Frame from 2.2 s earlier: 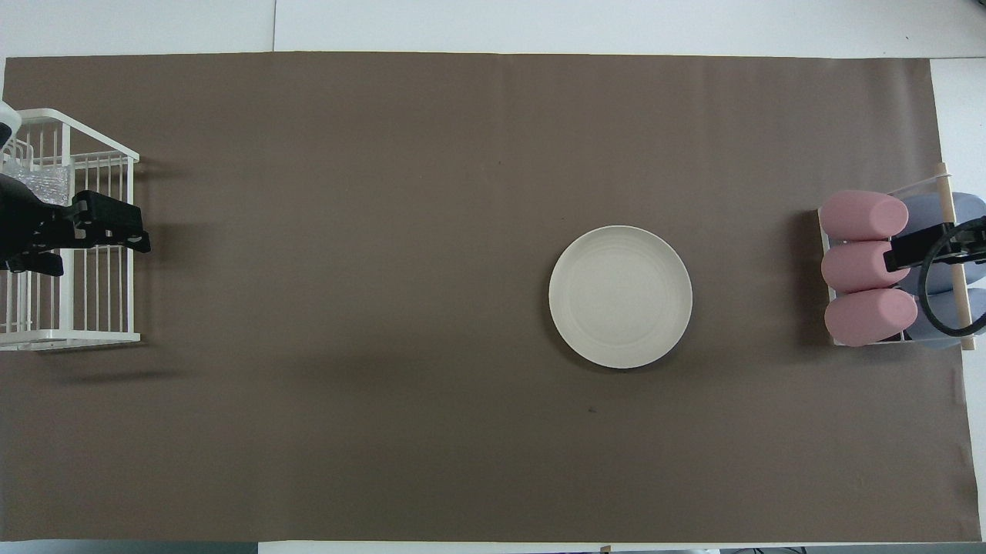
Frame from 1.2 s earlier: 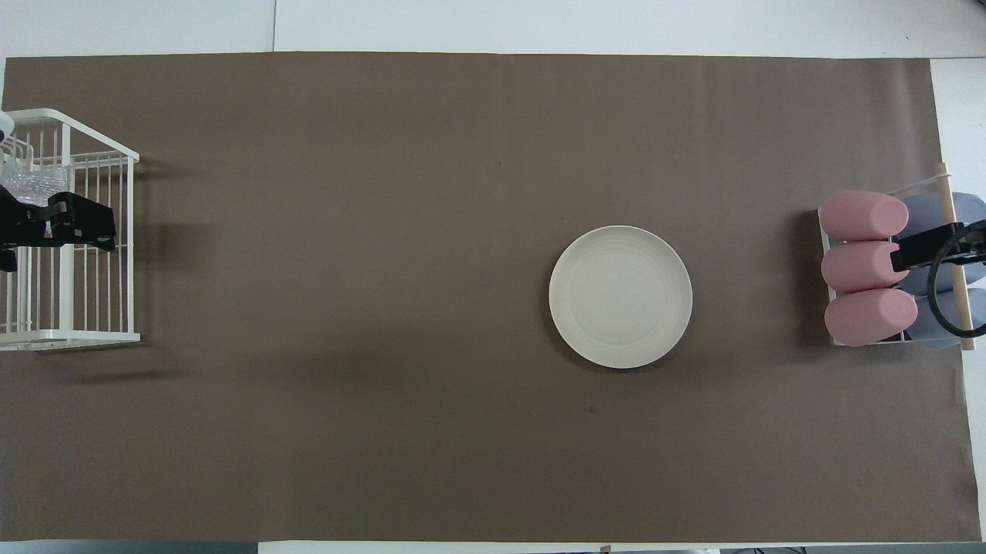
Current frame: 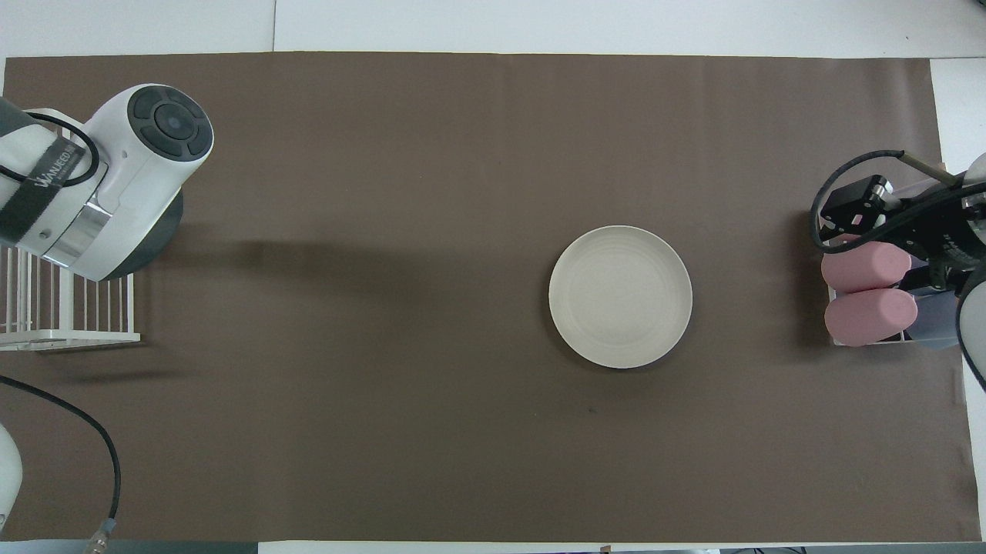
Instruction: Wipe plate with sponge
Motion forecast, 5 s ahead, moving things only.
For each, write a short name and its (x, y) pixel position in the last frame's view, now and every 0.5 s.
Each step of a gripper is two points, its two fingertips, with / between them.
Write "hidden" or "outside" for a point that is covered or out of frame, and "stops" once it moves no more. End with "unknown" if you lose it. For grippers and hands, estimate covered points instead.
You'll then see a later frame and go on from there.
silver mesh sponge: hidden hidden hidden hidden hidden hidden hidden (146, 224) (240, 225) (341, 243) (409, 279)
robot's left gripper: (111, 198)/(27, 186) (99, 193)/(16, 179) (82, 186)/outside (69, 185)/outside (47, 182)/(14, 178) (37, 179)/(31, 178) (49, 178)/(44, 178) (158, 200)/(153, 201) (208, 190)/(205, 193) (321, 215)/(320, 218) (402, 263)/(402, 265)
robot's right gripper: (901, 277)/(825, 232) (800, 304)/(745, 236) (761, 298)/(730, 218) (716, 307)/(687, 227) (709, 301)/(686, 218) (698, 308)/(674, 226) (694, 303)/(672, 220) (693, 303)/(672, 221) (674, 311)/(656, 228) (647, 320)/(625, 241) (577, 315)/(545, 244)

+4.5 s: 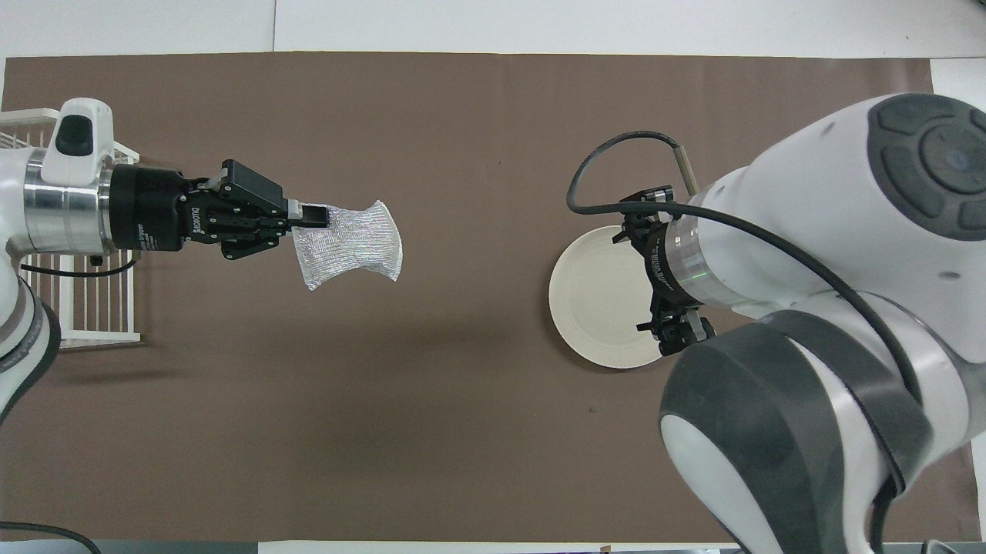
silver mesh sponge: (348, 245) (413, 282) (462, 298) (469, 299) (467, 297) (466, 301) (465, 303) (469, 302) (502, 283) (558, 296) (594, 318)
robot's left gripper: (327, 218)/(326, 221) (404, 265)/(404, 267) (444, 272)/(444, 274) (450, 276)/(450, 278) (448, 277)/(448, 279) (448, 277)/(447, 279) (448, 278)/(448, 280) (450, 279)/(449, 281) (440, 268)/(439, 293) (423, 253)/(421, 284) (403, 262)/(387, 289)
robot's right gripper: (643, 320)/(619, 242) (574, 316)/(542, 246) (522, 325)/(488, 257) (508, 316)/(475, 247) (499, 316)/(467, 248) (505, 325)/(475, 257) (493, 304)/(483, 282) (489, 290)/(486, 283) (516, 271)/(513, 265) (568, 293)/(565, 287) (623, 311)/(620, 306)

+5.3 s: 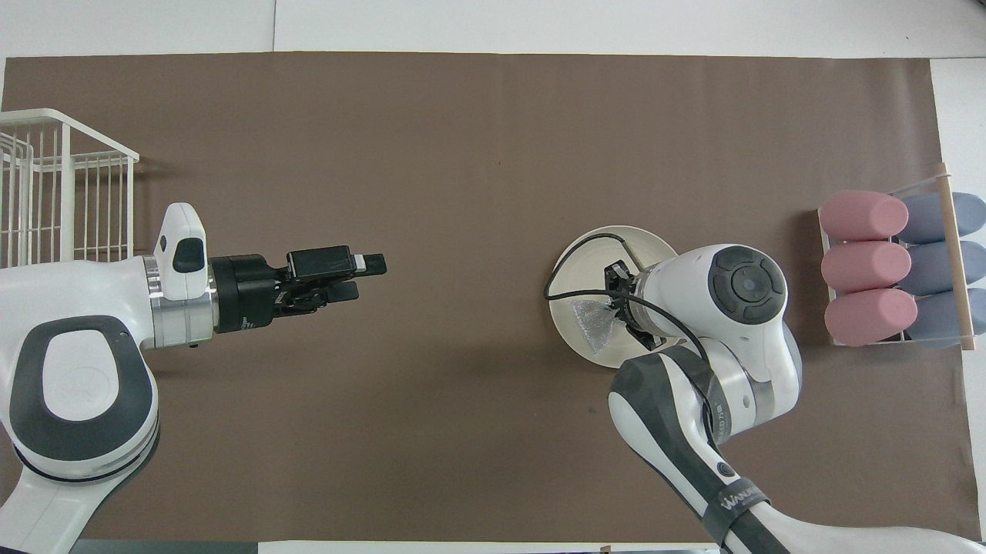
silver mesh sponge: (602, 320) (605, 319) (644, 308) (612, 315) (602, 318) (632, 305) (621, 308) (584, 316) (635, 300) (633, 300) (582, 314)
robot's left gripper: (380, 262)/(354, 287) (298, 267)/(251, 284) (198, 295)/(126, 298) (169, 300)/(90, 301) (157, 301)/(74, 302) (133, 313)/(44, 313) stops
robot's right gripper: (615, 310)/(612, 305) (616, 307)/(614, 303) (655, 293)/(652, 288) (621, 303)/(619, 299) (601, 310)/(599, 305) (651, 288)/(648, 283) (631, 291)/(628, 287) (593, 305)/(591, 301) (645, 283)/(642, 278) (643, 283)/(641, 279) (594, 302)/(592, 297)

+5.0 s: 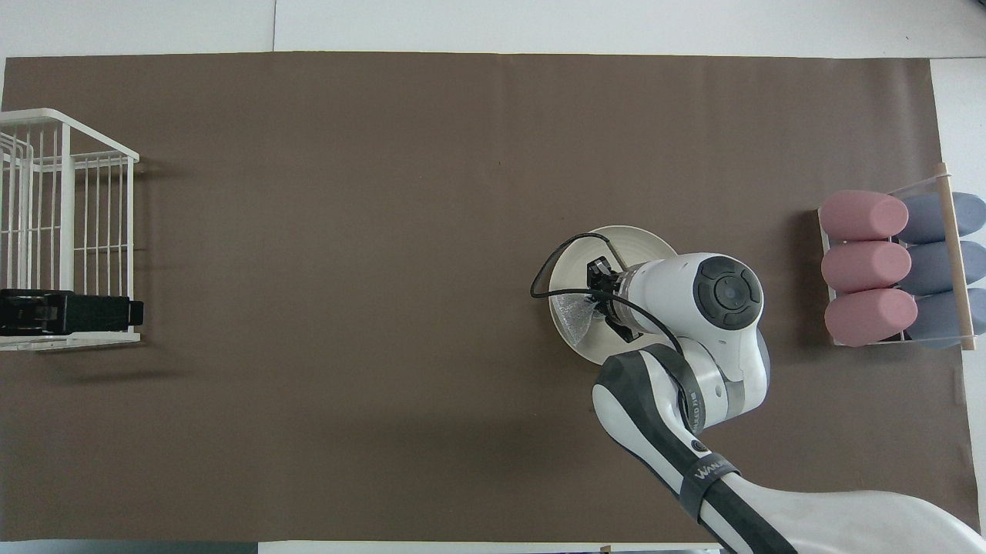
silver mesh sponge: (582, 314) (564, 310) (518, 309) (489, 321) (491, 319) (492, 316) (493, 315) (493, 315) (490, 311) (439, 297) (344, 286)
robot's left gripper: (133, 313)/(44, 313) (134, 316)/(45, 316) (168, 320)/(114, 332) (296, 305)/(272, 320) (439, 313)/(415, 317) (483, 320)/(455, 320) (492, 318)/(476, 319) (491, 318)/(489, 318) (487, 315)/(485, 315) (437, 296)/(435, 297) (333, 288)/(330, 289)
robot's right gripper: (594, 302)/(592, 297) (587, 297)/(585, 292) (544, 299)/(542, 293) (518, 311)/(516, 305) (519, 309)/(517, 302) (521, 307)/(519, 300) (522, 306)/(520, 299) (522, 305)/(520, 299) (530, 315)/(515, 266) (634, 268)/(588, 207) (762, 227)/(688, 203)

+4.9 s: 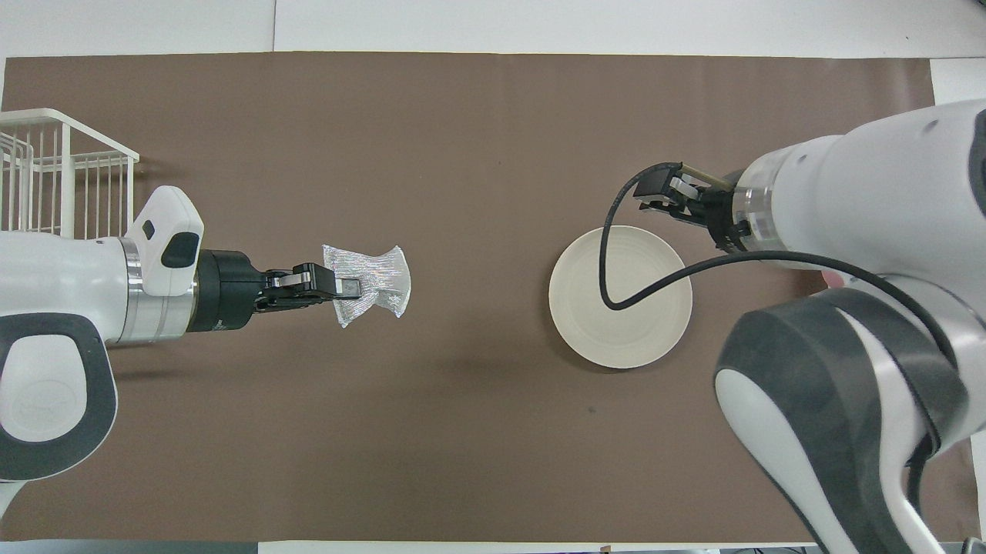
silver mesh sponge: (367, 285) (278, 290) (149, 279) hidden hidden (46, 214) (44, 214) (41, 216) (37, 217) hidden (35, 217)
robot's left gripper: (353, 287)/(350, 288) (264, 293)/(260, 294) (142, 279)/(136, 279) (48, 228)/(42, 227) (33, 207)/(28, 205) (44, 206)/(39, 205) (49, 210)/(44, 209) (72, 214)/(49, 209) (97, 216)/(31, 200) (92, 212)/(1, 200) (99, 194)/(9, 209)
robot's right gripper: (721, 236)/(652, 203) (839, 218)/(762, 214) (872, 272)/(795, 267) (948, 274)/(869, 263) (947, 263)/(865, 256) (941, 273)/(860, 266) (966, 276)/(883, 268) (980, 255)/(895, 254) (982, 254)/(897, 253) (984, 256)/(899, 255) outside/(903, 261)

